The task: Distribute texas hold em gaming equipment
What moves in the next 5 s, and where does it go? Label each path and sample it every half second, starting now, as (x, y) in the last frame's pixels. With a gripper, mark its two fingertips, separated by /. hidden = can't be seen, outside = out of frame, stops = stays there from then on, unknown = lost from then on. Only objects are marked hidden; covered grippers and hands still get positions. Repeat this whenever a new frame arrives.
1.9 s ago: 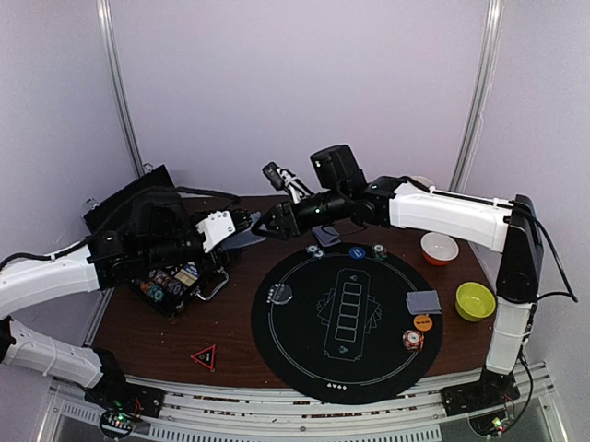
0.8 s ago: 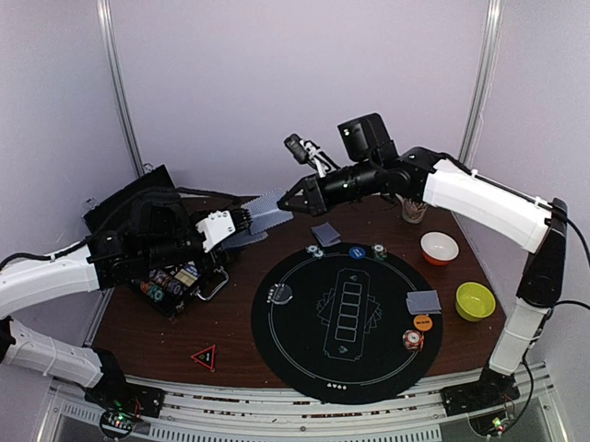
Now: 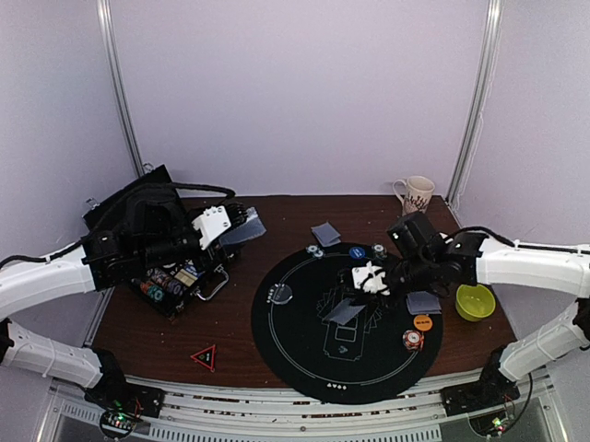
ten of diamonds card: (345, 311) (323, 341) (345, 351) (338, 349) (335, 348) (336, 349) (336, 349) (336, 349) (341, 350) stops
right gripper: (355, 301)/(356, 304) (339, 339)/(338, 337) (359, 351)/(359, 349) (353, 350)/(353, 348) (343, 347)/(345, 340) (315, 334)/(318, 322) (310, 348)/(319, 346) (316, 354)/(337, 352) (321, 356)/(345, 352) (322, 358)/(346, 353) (310, 216)/(292, 236)

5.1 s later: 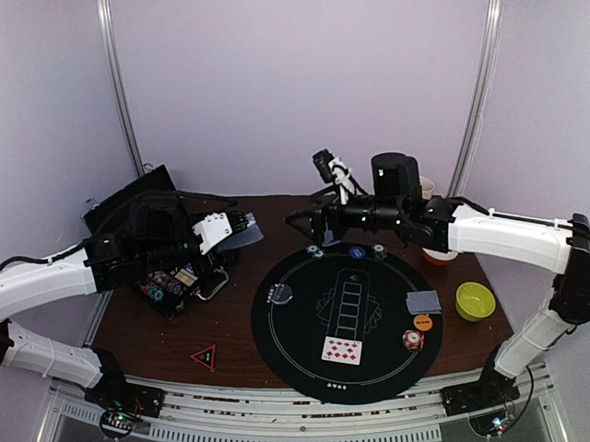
four of clubs card: (242, 231) (244, 233) (245, 234) (248, 235) (266, 218) (329, 242) (328, 298) (340, 326) (347, 328) stops
right gripper: (309, 197)/(285, 220) (257, 213)/(255, 220) (254, 225)/(254, 229) (258, 227)/(259, 230) (279, 205)/(280, 208) (338, 232)/(339, 234) (340, 295)/(340, 292) (356, 325)/(356, 322) (362, 327)/(362, 322) (341, 307)/(346, 294) (343, 303)/(353, 298)

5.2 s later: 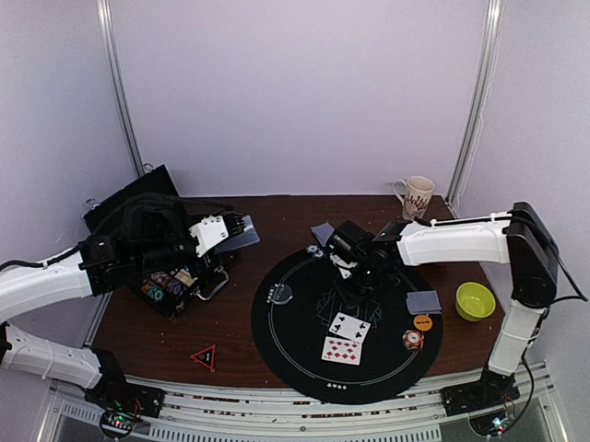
ace of diamonds card: hidden hidden hidden hidden hidden hidden hidden (238, 236) (238, 236) (243, 234) (267, 227)
right gripper: (346, 302)/(358, 302) (338, 311)/(349, 313) (334, 311)/(344, 315) (353, 297)/(364, 297) (371, 328)/(382, 325) (363, 331)/(374, 327) (336, 277)/(344, 287) (281, 228)/(284, 243) (243, 222)/(243, 229) (248, 225)/(249, 229) (275, 218)/(276, 221)

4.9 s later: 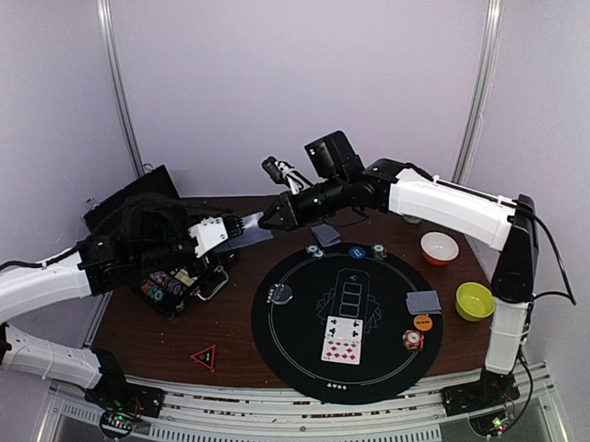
ace of diamonds card: (250, 230) (328, 214) (337, 252) (330, 299) (338, 305) (342, 308) (343, 308) (343, 308) (344, 308) (346, 307) (348, 307)
right gripper: (258, 222)/(259, 225) (338, 205)/(339, 207) (350, 248)/(350, 248) (345, 298)/(344, 296) (354, 305)/(354, 301) (348, 304)/(350, 302) (330, 297)/(335, 300) (312, 290)/(320, 298) (311, 300)/(321, 309) (317, 306)/(325, 314) (322, 299)/(332, 306)

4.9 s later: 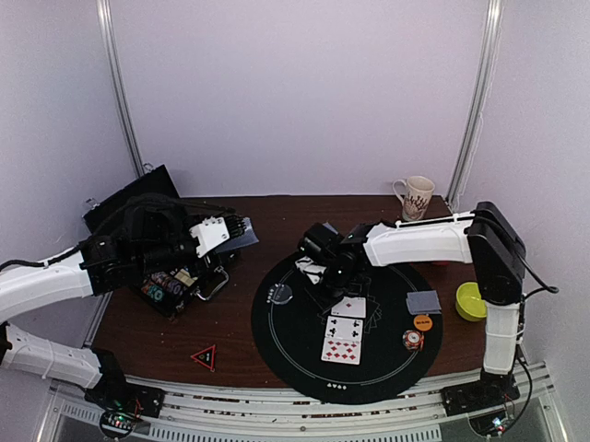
blue-backed playing card: hidden hidden hidden hidden hidden (242, 237) (244, 234) (262, 230) (300, 253) (337, 276) (348, 285)
right gripper: (316, 303)/(325, 311) (338, 289)/(348, 294) (336, 275)/(345, 278) (304, 254)/(309, 260) (271, 233)/(273, 241) (247, 221)/(247, 229) (248, 231)/(249, 233) (271, 225)/(272, 228) (310, 248)/(310, 251) (348, 271)/(348, 274) (359, 281)/(359, 284)

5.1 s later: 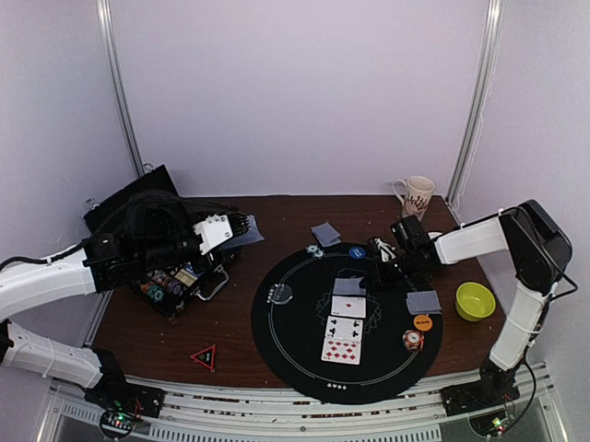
deck of blue-backed cards: (241, 237) (241, 237) (241, 237) (240, 236) (238, 235) (239, 236) (238, 245) (237, 253) (236, 259) (235, 274) (236, 287)
blue-backed playing card: hidden hidden hidden hidden (241, 230) (253, 229) (291, 244) (330, 258) (353, 268) stops
left gripper: (248, 224)/(240, 243) (248, 224)/(240, 243) (248, 224)/(240, 243) (247, 223)/(239, 242) (245, 221)/(237, 242) (245, 223)/(237, 242) (243, 232)/(236, 251) (242, 240)/(235, 260) (240, 246)/(234, 266) (240, 261)/(232, 281) (239, 276)/(232, 296)
right gripper: (360, 283)/(360, 285) (360, 282)/(360, 288) (356, 231)/(359, 242) (310, 216)/(313, 226) (261, 220)/(262, 227) (259, 224)/(260, 227) (300, 239)/(301, 242) (341, 254)/(341, 257) (363, 264)/(363, 268) (371, 246)/(371, 259) (372, 211)/(379, 220)

